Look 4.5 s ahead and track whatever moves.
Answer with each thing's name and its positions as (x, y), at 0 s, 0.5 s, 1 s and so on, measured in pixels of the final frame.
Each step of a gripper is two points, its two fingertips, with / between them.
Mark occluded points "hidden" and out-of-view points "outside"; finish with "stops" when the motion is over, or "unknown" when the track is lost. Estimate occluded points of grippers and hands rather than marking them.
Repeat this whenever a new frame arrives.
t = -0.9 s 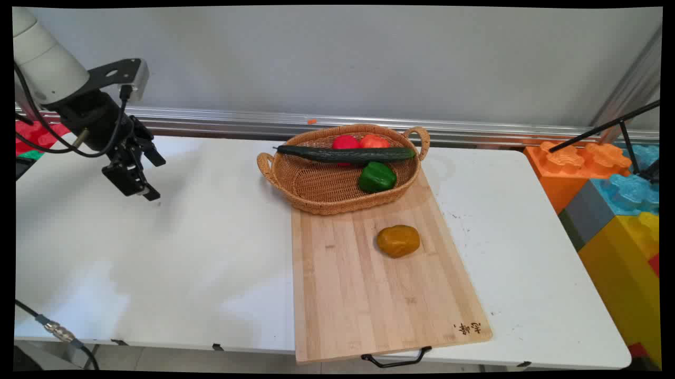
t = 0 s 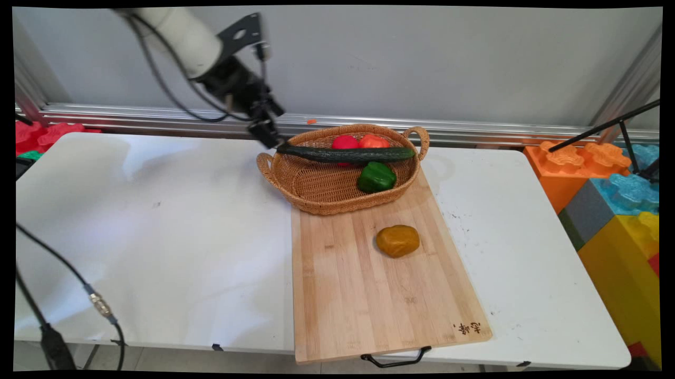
long green cucumber: (347, 155) (347, 155) (347, 155) (347, 155) (354, 150) (382, 133) (408, 144) (410, 212) (402, 260) (397, 276)
robot gripper: (278, 145)/(282, 114) (293, 153)/(296, 128) (307, 161)/(311, 141) (307, 164)/(311, 146) (312, 161)/(315, 144) (333, 146)/(337, 128) (351, 156)/(356, 137) (352, 217)/(356, 198) (350, 265)/(354, 245) (352, 285)/(355, 264)

